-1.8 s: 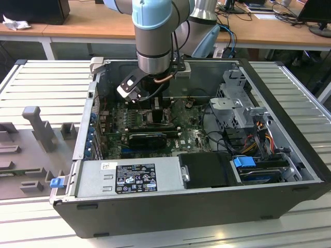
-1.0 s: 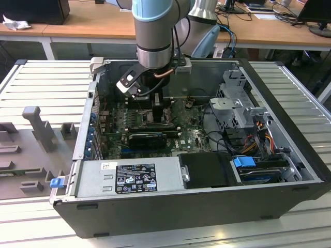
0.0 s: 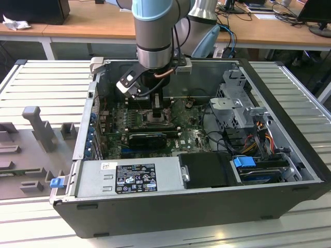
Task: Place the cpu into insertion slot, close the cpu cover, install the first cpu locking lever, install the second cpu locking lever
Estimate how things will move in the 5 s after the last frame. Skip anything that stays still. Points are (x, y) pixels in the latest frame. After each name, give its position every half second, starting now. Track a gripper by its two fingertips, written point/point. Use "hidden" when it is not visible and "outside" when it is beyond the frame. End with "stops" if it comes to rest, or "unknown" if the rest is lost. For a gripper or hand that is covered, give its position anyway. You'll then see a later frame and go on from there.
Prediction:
gripper: (158, 123)/(157, 122) (158, 122)/(158, 122) (158, 121)/(158, 121) (159, 120)/(159, 120) (159, 119)/(159, 119) (159, 119)/(159, 119) (159, 119)/(159, 118) (159, 118)/(159, 118) (159, 117)/(159, 116) (159, 114)/(159, 114) (161, 114)/(161, 114)

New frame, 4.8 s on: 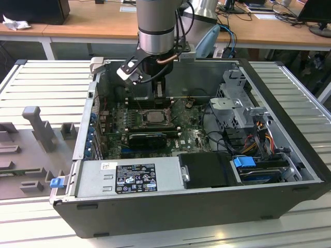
gripper: (160, 114)/(159, 114) (163, 114)/(163, 114) (163, 112)/(163, 112) (165, 111)/(165, 110) (166, 107)/(166, 107) (168, 106)/(168, 106) (169, 106)/(169, 106) (170, 103)/(170, 103) (172, 103)/(172, 103) (174, 103)/(174, 103) (176, 103)/(176, 103)

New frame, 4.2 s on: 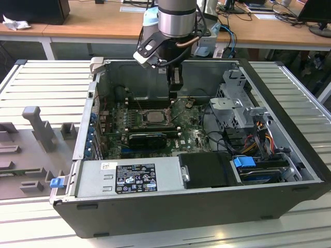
gripper: (173, 103)/(173, 103) (176, 103)/(175, 103) (177, 103)/(177, 103) (179, 103)/(179, 103) (181, 103)/(181, 103) (182, 103)/(182, 103) (185, 103)/(185, 103) (187, 103)/(187, 103) (189, 105)/(189, 105) (192, 108)/(191, 108) (191, 112)/(191, 111)

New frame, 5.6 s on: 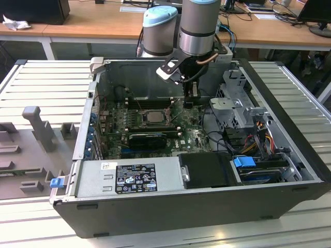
gripper: (189, 113)/(189, 113) (187, 113)/(187, 113) (186, 113)/(186, 113) (186, 113)/(186, 113) (185, 113)/(185, 113) (185, 113)/(185, 113) (185, 113)/(185, 113) (185, 113)/(185, 113) (183, 113)/(183, 113) (181, 113)/(181, 113) (179, 114)/(179, 113)

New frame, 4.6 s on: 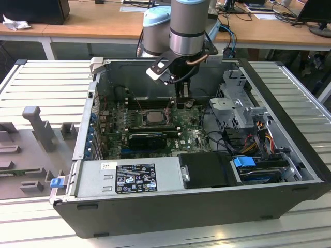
metal CPU socket cover: (171, 108) (170, 108) (169, 108) (166, 110) (163, 112) (160, 114) (157, 116) stops
gripper: (181, 113)/(181, 113) (178, 114)/(178, 114) (175, 114)/(175, 114) (169, 115)/(169, 115) (164, 119)/(164, 119) (159, 119)/(159, 119) (156, 119)/(156, 119) (155, 119)/(155, 119) (155, 116)/(155, 116) (155, 112)/(155, 112) (155, 109)/(155, 108)

